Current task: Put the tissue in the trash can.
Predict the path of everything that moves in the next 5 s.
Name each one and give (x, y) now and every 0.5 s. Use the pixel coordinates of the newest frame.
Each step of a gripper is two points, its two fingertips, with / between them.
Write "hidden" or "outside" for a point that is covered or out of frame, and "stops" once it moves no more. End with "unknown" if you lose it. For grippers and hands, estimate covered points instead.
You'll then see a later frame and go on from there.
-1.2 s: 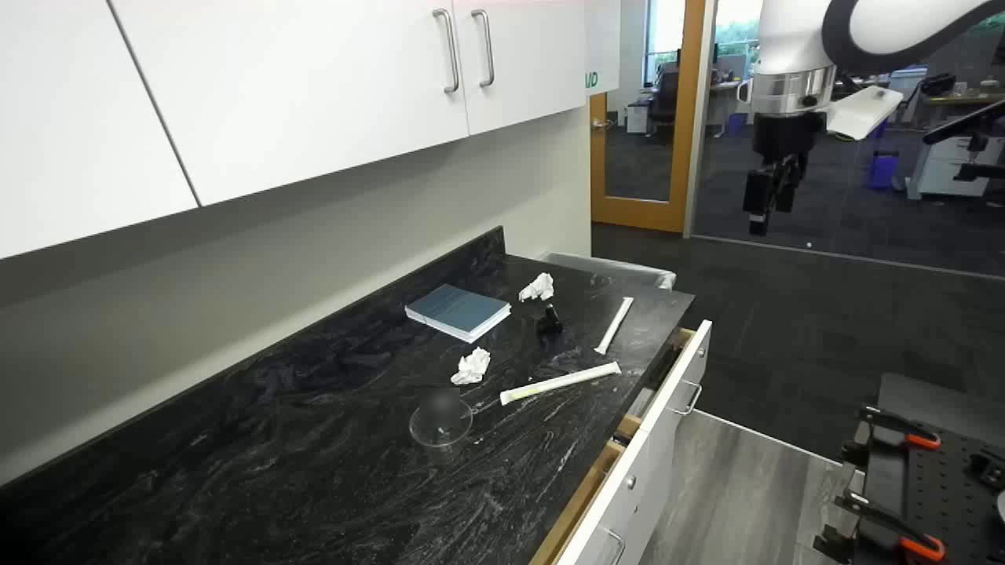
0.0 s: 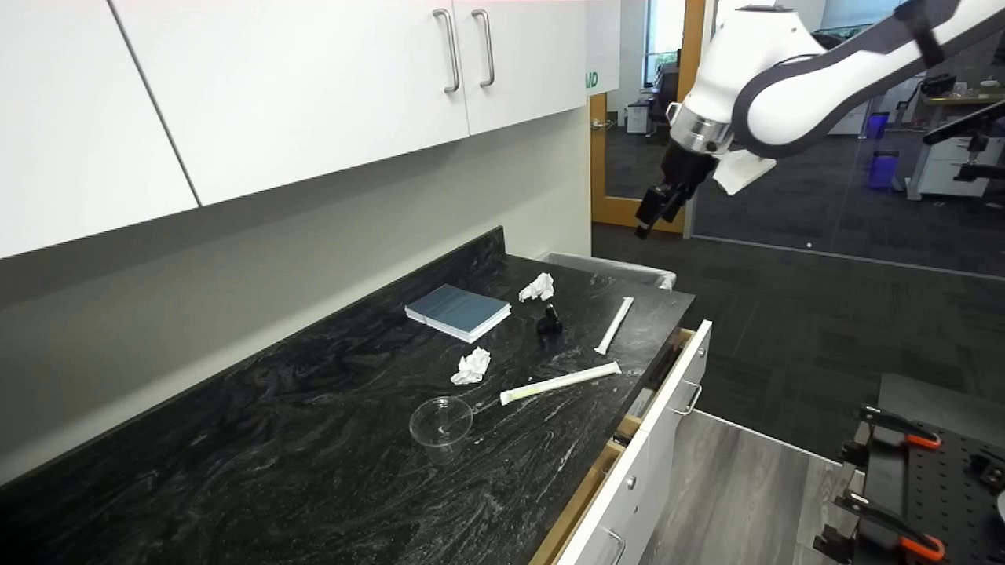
crumpled white tissue: (537, 287) (537, 287) (537, 287) (537, 287) (537, 287) (537, 287) (535, 287) (530, 286) (531, 279) (562, 253) (603, 234)
gripper: (664, 217)/(640, 231) (617, 223)/(593, 236) (611, 223)/(587, 236) (587, 243)/(563, 255) (567, 259)/(542, 270) (556, 264)/(530, 273) (552, 272)/(528, 280) (540, 279)/(531, 282) (537, 279)/(536, 279) (572, 244)/(571, 244) (612, 232)/(611, 232)

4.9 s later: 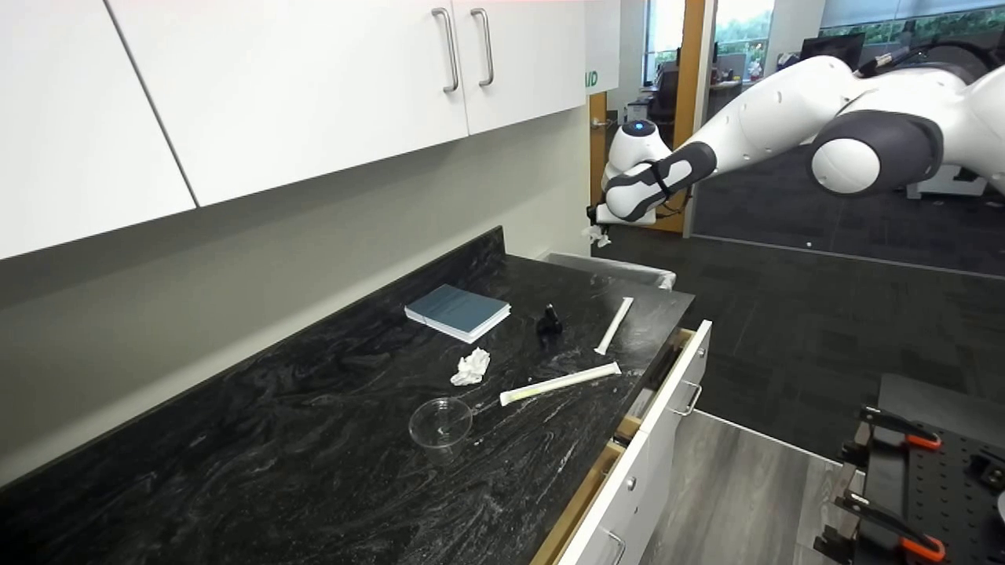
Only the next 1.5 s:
crumpled white tissue: (597, 234) (620, 235) hidden hidden
gripper: (603, 233)/(602, 233) (628, 232)/(621, 231) (637, 232)/(613, 227) (640, 229)/(610, 223)

